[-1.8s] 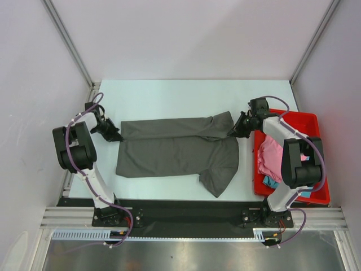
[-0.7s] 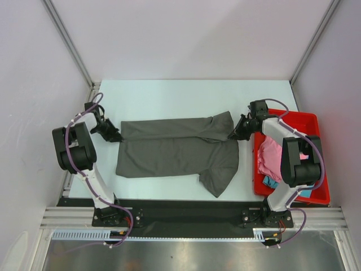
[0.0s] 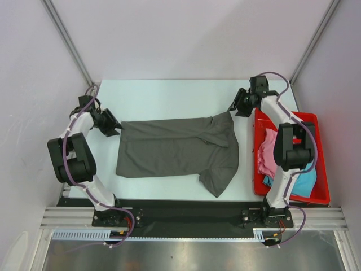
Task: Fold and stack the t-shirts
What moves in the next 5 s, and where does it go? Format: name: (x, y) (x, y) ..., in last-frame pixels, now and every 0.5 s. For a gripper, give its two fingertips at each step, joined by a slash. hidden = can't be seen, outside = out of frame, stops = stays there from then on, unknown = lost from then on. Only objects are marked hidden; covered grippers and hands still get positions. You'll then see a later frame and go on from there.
robot's left gripper: (120, 133)/(124, 129) (131, 126)/(134, 123) (132, 126)/(134, 123) (132, 127)/(134, 124) (132, 127)/(134, 124) (131, 127)/(133, 125) (128, 128)/(134, 121) (128, 132)/(132, 129) (125, 141)/(130, 137) (123, 143)/(129, 139) (122, 142)/(127, 138)
robot's right gripper: (228, 111)/(235, 115) (226, 113)/(234, 116) (227, 109)/(229, 110) (228, 109)/(230, 110) (227, 113)/(228, 113) (235, 117)/(235, 117) (235, 116)/(237, 117) (228, 113)/(234, 116) (219, 142)/(220, 142) stops

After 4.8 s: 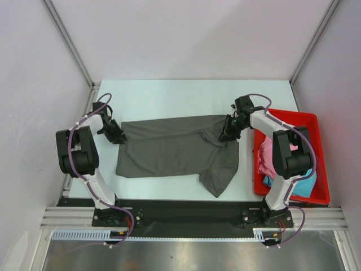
dark grey t-shirt: (182, 149) (182, 149) (182, 149) (182, 149) (182, 149) (182, 147) (182, 144) (183, 140) (182, 142) (182, 146) (183, 148)
robot's left gripper: (123, 142)/(126, 140) (123, 141)/(126, 139) (123, 139)/(125, 138) (124, 138)/(124, 138) (124, 139)/(124, 139) (123, 128)/(123, 128) (126, 109)/(126, 109) (126, 106)/(126, 106) (126, 108)/(126, 108) (125, 122)/(125, 122) (124, 132)/(124, 132)
robot's right gripper: (219, 140)/(221, 141) (220, 140)/(221, 140) (218, 139)/(223, 142) (220, 145)/(225, 148) (220, 145)/(224, 148) (223, 133)/(223, 133) (222, 100)/(222, 100) (223, 88)/(223, 88) (221, 105)/(221, 105) (220, 118)/(220, 118) (222, 135)/(222, 135)

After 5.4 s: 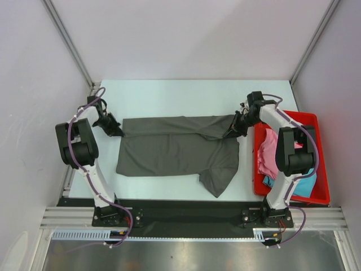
dark grey t-shirt: (183, 149) (183, 150) (183, 150) (183, 150) (183, 149) (183, 149) (183, 149) (183, 149) (182, 149) (182, 140) (183, 132)
robot's left gripper: (124, 135)/(124, 135) (123, 138)/(123, 138) (117, 140)/(123, 135) (128, 123)/(130, 120) (134, 125)/(135, 124) (132, 125)/(134, 124) (119, 116)/(127, 110) (124, 124)/(130, 120) (127, 123)/(128, 122) (126, 112)/(126, 112) (115, 116)/(123, 110)
robot's right gripper: (224, 137)/(224, 137) (225, 143)/(225, 143) (225, 144)/(229, 147) (231, 109)/(237, 114) (233, 115)/(234, 116) (236, 117)/(236, 117) (234, 114)/(241, 117) (233, 115)/(241, 118) (231, 119)/(233, 120) (230, 107)/(230, 107) (228, 100)/(235, 104)

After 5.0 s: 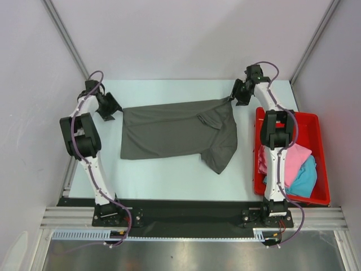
dark grey t-shirt: (183, 132) (183, 132) (183, 132) (183, 132) (183, 132) (183, 132) (183, 132) (184, 136) (182, 129) (179, 125) (180, 124)
robot's left gripper: (115, 118)/(123, 111) (116, 143)/(122, 138) (129, 145)/(134, 141) (124, 159)/(131, 153) (122, 160)/(128, 154) (123, 159)/(127, 155) (123, 158)/(124, 157) (124, 163)/(124, 163) (120, 148)/(120, 148) (121, 138)/(121, 138) (122, 132)/(123, 131)
robot's right gripper: (228, 101)/(236, 105) (229, 124)/(236, 126) (222, 133)/(229, 135) (224, 150)/(232, 153) (228, 157)/(235, 160) (227, 158)/(234, 160) (227, 156)/(229, 157) (232, 162)/(232, 162) (234, 138)/(234, 138) (230, 122)/(230, 122) (230, 120)/(230, 120)

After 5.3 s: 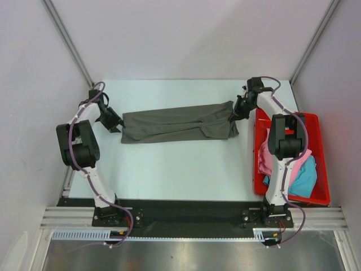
dark grey t-shirt: (180, 124) (180, 124) (180, 124) (180, 126) (180, 128) (180, 131) (180, 137) (180, 139) stops
robot's left gripper: (120, 131)/(124, 127) (123, 136)/(129, 131) (125, 135)/(130, 131) (127, 136)/(129, 135) (127, 136)/(127, 136) (128, 162)/(128, 162) (121, 180)/(129, 172) (124, 185)/(129, 177) (125, 183)/(128, 177) (123, 180)/(127, 174) (124, 176)/(124, 176)
robot's right gripper: (230, 120)/(230, 120) (230, 122)/(230, 122) (230, 123)/(230, 123) (230, 123)/(230, 123) (231, 124)/(231, 124) (235, 139)/(235, 139) (234, 149)/(234, 149) (234, 151)/(234, 151) (234, 153)/(234, 153) (234, 152)/(234, 152) (235, 166)/(235, 166)

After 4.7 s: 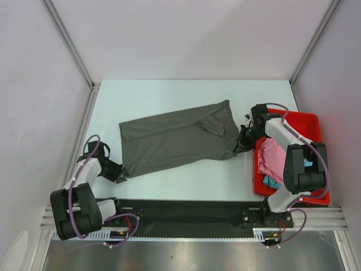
dark grey t-shirt: (180, 139) (181, 142) (181, 142) (181, 141) (179, 135) (180, 132) stops
robot's left gripper: (125, 179)/(127, 176) (122, 174)/(122, 174) (120, 175)/(120, 175) (119, 172)/(119, 172) (119, 157)/(119, 157) (120, 146)/(120, 146) (120, 143)/(121, 143) (118, 143)/(121, 139) (134, 129)/(140, 125) (148, 136)/(153, 134) (127, 146)/(133, 142)
robot's right gripper: (234, 153)/(234, 153) (235, 170)/(235, 170) (235, 163)/(235, 163) (237, 158)/(237, 158) (234, 133)/(234, 133) (231, 125)/(231, 125) (230, 126)/(230, 126) (231, 124)/(231, 124) (230, 122)/(236, 125) (226, 135)/(231, 137) (226, 136)/(232, 138)

